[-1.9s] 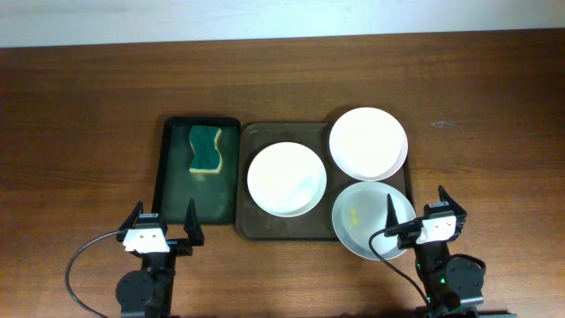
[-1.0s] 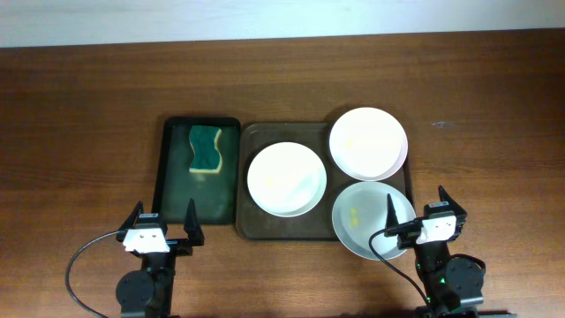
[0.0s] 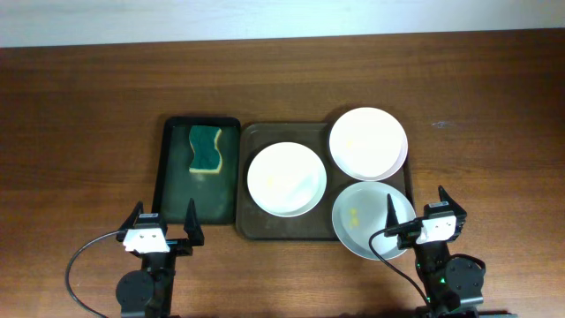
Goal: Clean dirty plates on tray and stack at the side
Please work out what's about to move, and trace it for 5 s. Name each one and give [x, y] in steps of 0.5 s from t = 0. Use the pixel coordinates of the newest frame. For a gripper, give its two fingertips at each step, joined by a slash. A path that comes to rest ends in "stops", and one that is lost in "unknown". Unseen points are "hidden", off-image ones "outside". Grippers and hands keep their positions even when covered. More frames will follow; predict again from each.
robot's left gripper: [143, 203]/[190, 200] [143, 202]/[191, 200] [155, 199]/[202, 202] [125, 168]/[184, 176] [166, 154]/[196, 151] stops
robot's right gripper: [390, 195]/[437, 188] [386, 196]/[431, 188] [384, 197]/[427, 190] [390, 175]/[437, 170] [366, 145]/[394, 148] [317, 169]/[340, 167] [323, 170]/[331, 169] [321, 170]/[328, 170] [322, 175]/[323, 175] stops

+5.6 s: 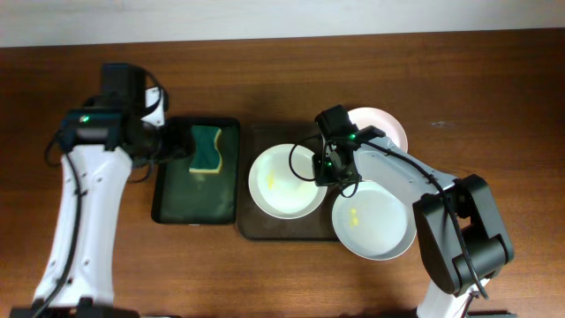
green and yellow sponge: [206, 149] [206, 149] [205, 150] [205, 151] [204, 150] [203, 150] [202, 151] [187, 134] [185, 142] [199, 157] [206, 149]
robot's left gripper: [159, 152]/[193, 145] [178, 140]/[217, 133] [190, 150]/[218, 145] [190, 148]/[213, 143] [191, 150]/[213, 146] [193, 151]/[218, 146] [192, 153]/[213, 150] [187, 132]/[187, 132] [174, 135]/[174, 135] [192, 157]/[192, 157] [206, 151]/[206, 151]
robot's right gripper: [326, 178]/[326, 177] [328, 177]/[328, 177] [327, 177]/[328, 177] [327, 177]/[328, 177] [327, 177]/[328, 177] [327, 177]/[328, 177] [327, 177]/[328, 177] [325, 177]/[331, 176] [320, 178]/[338, 176] [326, 179]/[327, 179] [319, 183]/[319, 183]

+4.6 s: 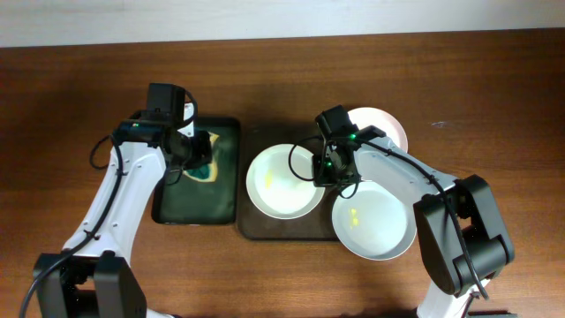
green and yellow sponge: [202, 156] [207, 146] [257, 144] [268, 163] [275, 175] [275, 178] [280, 186] [267, 171] [240, 140] [193, 141] [198, 170]
robot's left gripper: [200, 157]/[200, 157] [206, 145]/[206, 145] [255, 143]/[255, 143] [275, 164]/[275, 164] [277, 173]/[277, 173] [279, 179]/[279, 179] [282, 183]/[282, 183] [300, 195]/[300, 195] [246, 136]/[246, 136] [188, 137]/[188, 137] [196, 168]/[196, 168]
robot's right gripper: [324, 180]/[324, 180] [322, 182]/[322, 182] [327, 182]/[327, 182] [327, 182]/[327, 182] [327, 182]/[327, 182] [327, 184]/[328, 184] [327, 185]/[328, 185] [326, 185]/[326, 185] [322, 186]/[325, 186] [313, 188]/[324, 188] [315, 189]/[327, 189]

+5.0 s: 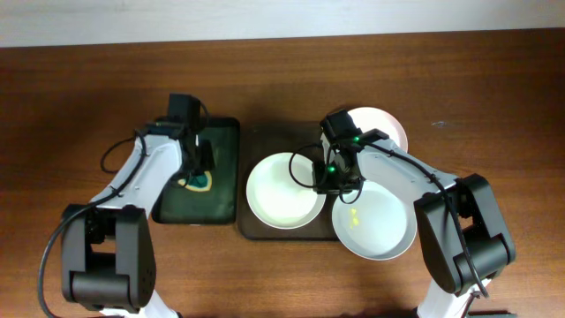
white plate: [286, 191] [286, 191] [286, 191] [278, 164] [234, 155] [208, 167] [202, 172] [204, 169] [214, 165] [290, 160] [465, 155]
robot's left gripper: [196, 168]/[196, 168] [161, 145]/[204, 136] [126, 131]/[176, 117] stops
robot's right gripper: [315, 189]/[327, 189] [314, 189]/[328, 189] [323, 188]/[323, 188] [320, 161]/[321, 161] [263, 145]/[263, 145] [241, 155]/[242, 155] [233, 163]/[233, 163] [232, 157]/[232, 157] [230, 157]/[230, 157] [354, 126]/[354, 126] [497, 181]/[497, 182]

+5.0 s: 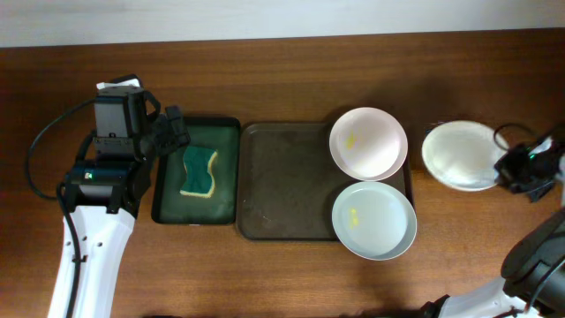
white plate: [465, 155] [455, 166] [451, 170] stops
pale pink plate: [368, 144] [368, 144] [368, 144] [368, 144] [342, 156] [299, 175] [290, 179] [291, 179] [292, 179] [294, 178] [298, 176]
robot's right gripper: [497, 181]/[497, 182] [472, 192]/[485, 207] [401, 141]/[417, 143] [404, 147]/[410, 147] [388, 147]/[388, 147] [320, 169]/[334, 167] [323, 177]/[338, 176] [324, 176]/[333, 176] [327, 175]/[329, 175] [330, 173]/[332, 173] [335, 173]/[337, 173]

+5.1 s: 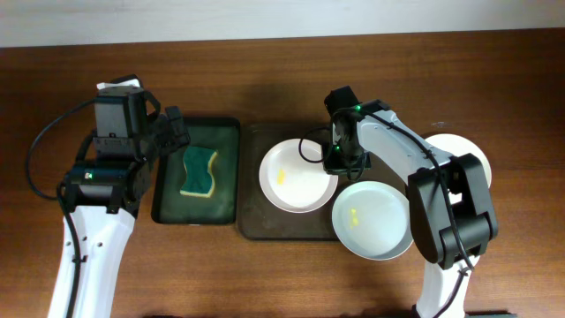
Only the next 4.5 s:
green and yellow sponge: [199, 172] [199, 172] [199, 172] [199, 172] [199, 173] [198, 175] [194, 163] [185, 132] [183, 125] [181, 131]
robot's left gripper: [123, 131]/[173, 117] [123, 131]/[173, 117] [123, 132]/[173, 117] [174, 173]/[216, 169] [186, 174]/[215, 172] [188, 175]/[210, 174] [199, 177]/[199, 177] [179, 125]/[179, 125] [177, 121]/[177, 121] [175, 121]/[175, 121]

